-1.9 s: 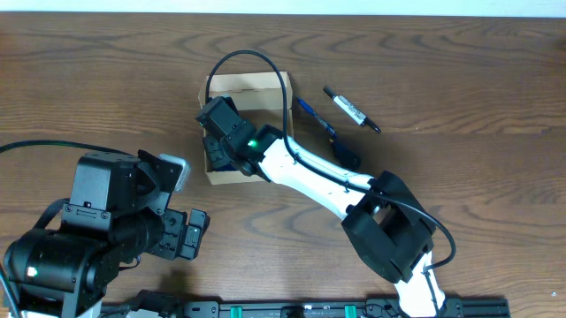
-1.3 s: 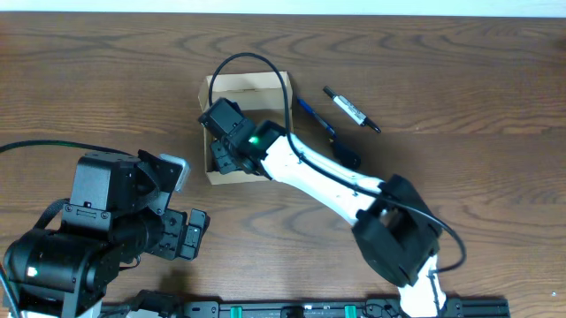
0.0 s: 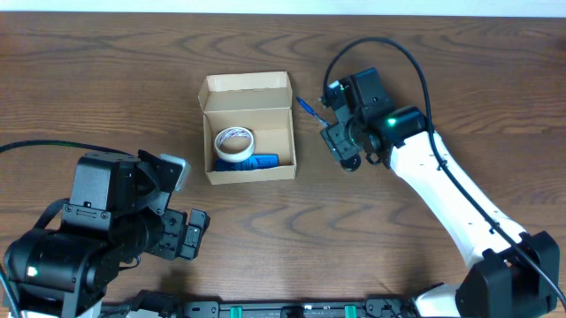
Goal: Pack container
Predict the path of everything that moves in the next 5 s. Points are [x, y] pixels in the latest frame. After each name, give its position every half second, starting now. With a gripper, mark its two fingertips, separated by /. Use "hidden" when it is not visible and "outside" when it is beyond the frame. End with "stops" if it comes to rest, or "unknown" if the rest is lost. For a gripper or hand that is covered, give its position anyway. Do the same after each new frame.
black correction tape dispenser: [345, 154] [345, 154] [345, 154] [345, 154] [345, 154] [345, 154] [345, 154] [347, 155] [347, 147] [327, 107] [293, 107]
robot's right gripper: [330, 140]/[358, 124] [337, 156]/[368, 136] [336, 169]/[363, 150] [336, 164]/[361, 146] [335, 163]/[360, 144] [335, 163]/[359, 146] [339, 161]/[355, 149] [341, 159]/[353, 150] [341, 151]/[354, 144] [317, 103]/[331, 96] [254, 119]/[268, 112]

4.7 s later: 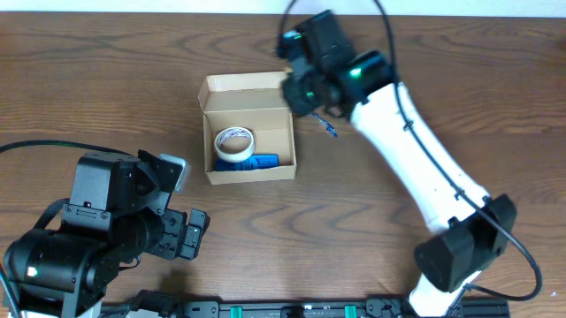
black correction tape dispenser: [297, 90] [290, 118] [282, 146] stops
robot's right gripper: [280, 97]/[294, 89] [255, 129]/[269, 124] [270, 145]/[284, 142] [271, 146]/[286, 144] [268, 146]/[289, 142] [253, 115]/[277, 110] [306, 72]/[331, 60] [308, 106]/[325, 90] [309, 121]/[326, 105] [309, 126]/[326, 110] [307, 124]/[322, 111]

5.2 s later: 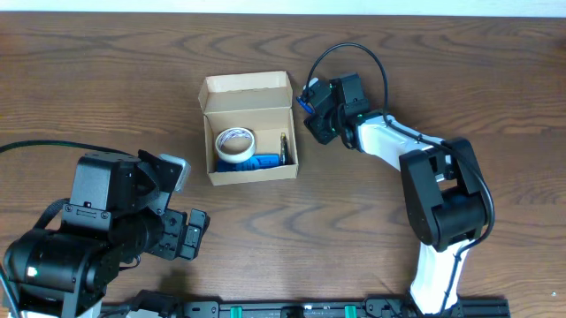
blue ballpoint pen: [317, 117] [315, 118] [314, 116] [313, 66] [300, 69] [277, 106] [255, 143] [247, 160] [252, 164] stops
robot's right gripper: [306, 124]/[321, 112] [310, 120]/[316, 116] [312, 114]/[313, 113] [321, 44]/[323, 43] [265, 97]/[265, 96] [249, 133]/[249, 132] [246, 155]/[246, 153] [248, 155]/[248, 154] [247, 163]/[248, 144] [262, 94]/[270, 74] [337, 70]/[353, 55]

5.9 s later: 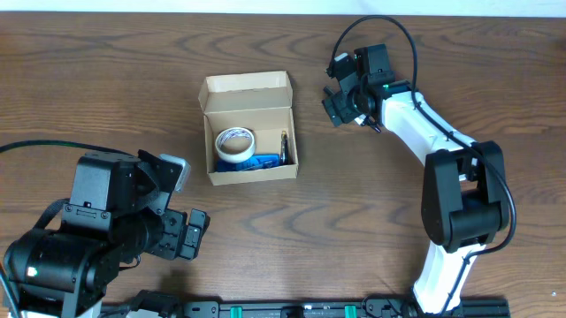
white marker with black cap: [345, 106] [342, 108] [340, 110] [337, 113] [333, 115] [335, 111] [325, 100] [277, 78] [254, 127] [245, 145] [243, 140]
robot's right gripper: [326, 108]/[356, 91] [320, 116]/[350, 98] [318, 122]/[346, 105] [326, 117]/[340, 108] [331, 117]/[339, 111] [333, 115]/[336, 113] [331, 94]/[334, 92] [268, 91]/[270, 87] [252, 139]/[252, 135] [243, 145]/[243, 142] [244, 153]/[244, 140]

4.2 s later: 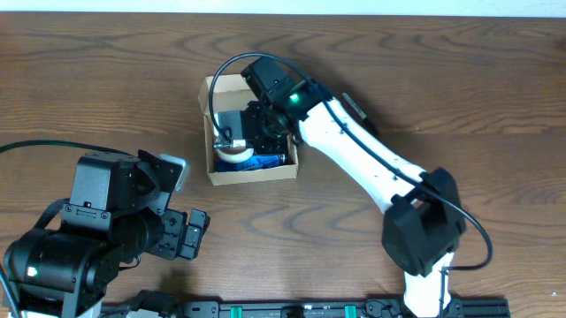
white marker with black cap: [246, 143] [244, 145] [243, 137] [242, 129] stops
slim grey and black marker: [361, 113] [361, 113] hidden hidden [361, 113] [361, 113] [361, 113] [361, 113] [361, 113] [361, 113] [355, 102]
robot's right gripper: [247, 144]/[247, 140] [244, 148]/[244, 145] [244, 154]/[243, 139] [248, 128]/[253, 108] [324, 84]/[340, 68] [351, 95]/[371, 83] [347, 114]/[369, 101] [349, 114]/[372, 100] [352, 115]/[368, 104] [357, 111]/[363, 108] [355, 111]/[357, 110]

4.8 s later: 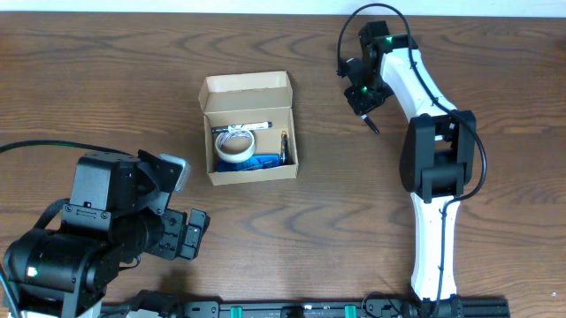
slim grey and black marker: [361, 113] [345, 81] [321, 63] [272, 101] [250, 129] [246, 147] [250, 161] stops
robot's left gripper: [160, 199]/[208, 217] [160, 199]/[208, 217] [160, 199]/[208, 217] [160, 199]/[208, 217] [160, 199]/[208, 217] [160, 199]/[208, 217] [160, 199]/[208, 217] [160, 199]/[208, 217] [160, 199]/[208, 217] [160, 197]/[208, 215] [159, 179]/[208, 197]
robot's right gripper: [358, 110]/[360, 109] [350, 101]/[351, 100] [307, 56]/[308, 54] [254, 106]/[254, 103] [241, 134]/[240, 132] [241, 148]/[240, 147] [243, 156]/[241, 145] [244, 165]/[244, 132] [247, 133]/[251, 80] [265, 128]/[284, 82] [312, 91]/[312, 91]

